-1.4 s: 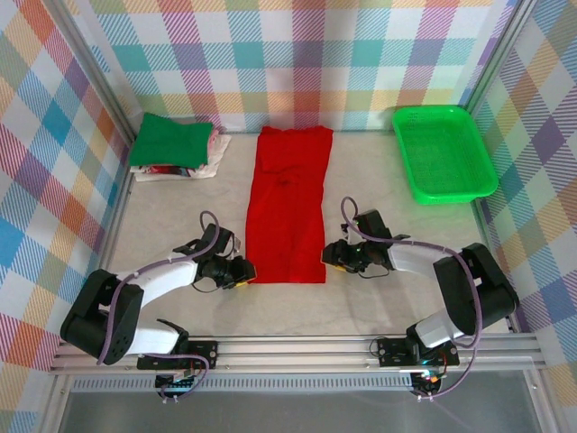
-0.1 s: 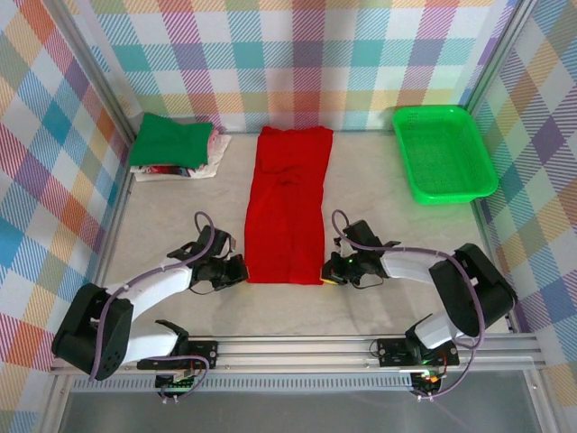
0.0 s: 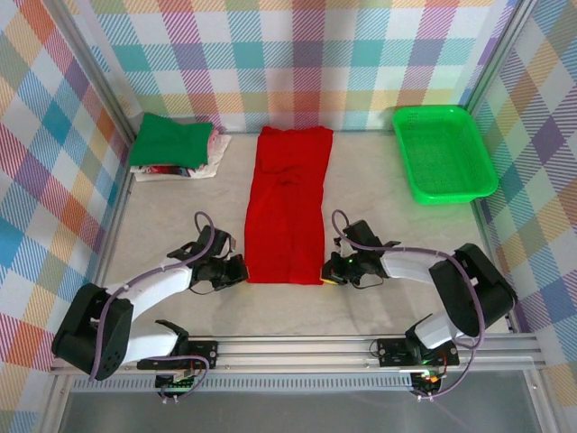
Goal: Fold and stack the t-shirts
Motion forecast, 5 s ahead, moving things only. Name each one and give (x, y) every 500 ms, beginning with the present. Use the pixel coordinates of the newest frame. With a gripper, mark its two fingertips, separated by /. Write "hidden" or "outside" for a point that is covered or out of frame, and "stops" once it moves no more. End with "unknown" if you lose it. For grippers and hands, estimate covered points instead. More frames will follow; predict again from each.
red t-shirt: (288, 206) (288, 202) (288, 199) (287, 195) (285, 191) (286, 188) (286, 187) (285, 188) (279, 198) (276, 202) (277, 202)
robot's left gripper: (246, 277)/(247, 277) (249, 293)/(249, 293) (248, 267)/(248, 267) (249, 211)/(249, 210) (245, 193)/(246, 193) (252, 177)/(252, 177) (236, 179)/(248, 175) (249, 220)/(256, 218) (249, 241)/(255, 238) (227, 235)/(238, 229) (239, 257)/(251, 251)
robot's right gripper: (321, 278)/(321, 278) (327, 294)/(327, 294) (328, 270)/(328, 270) (321, 225)/(321, 225) (320, 207)/(320, 207) (324, 193)/(324, 193) (323, 183)/(328, 185) (299, 230)/(299, 230) (310, 241)/(310, 241) (317, 224)/(324, 228) (322, 226)/(329, 230)

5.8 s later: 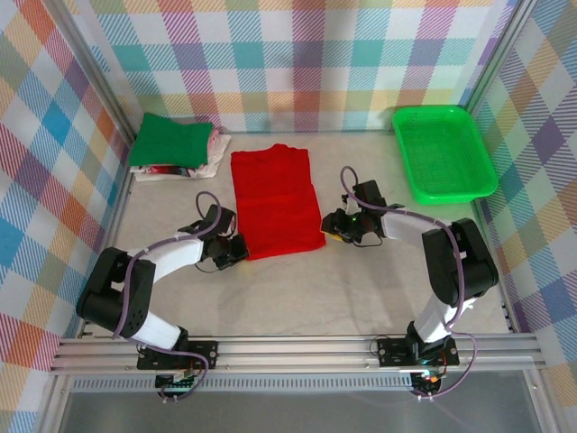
red t-shirt: (277, 202) (276, 202) (276, 202) (279, 206) (291, 217) (291, 208) (292, 203) (291, 197) (291, 197) (291, 199) (292, 208)
robot's left gripper: (245, 257)/(246, 256) (243, 256)/(243, 256) (242, 256)/(243, 256) (243, 271)/(244, 271) (248, 259)/(248, 259) (249, 198)/(249, 198) (250, 181)/(251, 181) (247, 158)/(259, 153) (257, 174)/(269, 170) (262, 204)/(272, 201) (248, 227)/(262, 220)
robot's right gripper: (322, 229)/(330, 233) (315, 237)/(323, 242) (313, 242)/(315, 243) (321, 259)/(321, 259) (330, 254)/(330, 254) (331, 206)/(332, 206) (331, 189)/(332, 189) (326, 163)/(332, 166) (319, 181)/(322, 183) (318, 207)/(319, 208) (327, 218)/(334, 223)

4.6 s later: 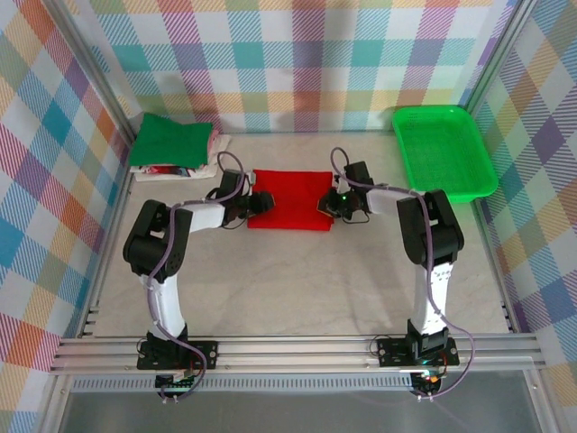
red t-shirt: (291, 199) (292, 210) (293, 220) (298, 222) (298, 221) (299, 221) (304, 219) (301, 214) (285, 201) (264, 180) (241, 154)
robot's left gripper: (262, 206)/(271, 203) (245, 223)/(260, 215) (245, 226)/(260, 220) (267, 223)/(276, 220) (261, 222)/(270, 218) (259, 224)/(270, 219) (269, 218)/(273, 217) (277, 211)/(277, 211) (255, 204)/(255, 204) (247, 180)/(247, 180) (232, 127)/(232, 127)
robot's right gripper: (318, 209)/(320, 210) (327, 213)/(336, 218) (325, 211)/(336, 217) (321, 211)/(332, 217) (321, 211)/(330, 217) (321, 211)/(330, 217) (321, 211)/(331, 216) (330, 206)/(342, 213) (343, 197)/(362, 204) (335, 191)/(355, 196) (313, 180)/(334, 184)

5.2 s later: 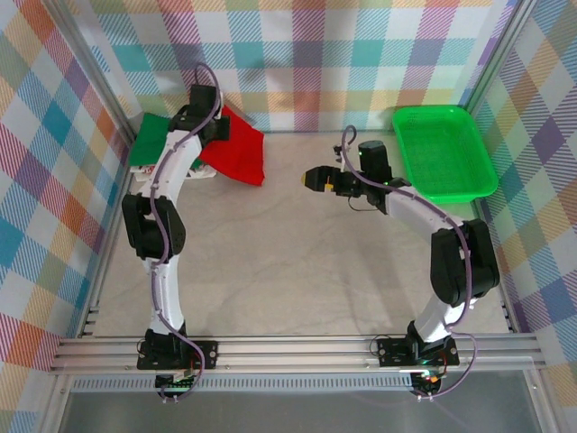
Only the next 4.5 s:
red t-shirt: (230, 144) (209, 124) (190, 116) (182, 124) (181, 134) stops
robot's left gripper: (216, 127)/(217, 127) (195, 110)/(195, 110) (170, 100)/(170, 100) (153, 118)/(154, 118) (132, 131)/(149, 129) (97, 119)/(130, 106) (154, 213)/(182, 198) (166, 235)/(196, 227) (181, 223)/(211, 220) (183, 212)/(213, 210)
robot's right gripper: (303, 179)/(321, 182) (300, 179)/(316, 184) (299, 179)/(315, 185) (300, 181)/(317, 187) (299, 180)/(316, 186) (306, 174)/(328, 176) (365, 186)/(399, 186) (387, 208)/(419, 211) (378, 208)/(409, 208) (380, 208)/(410, 207)

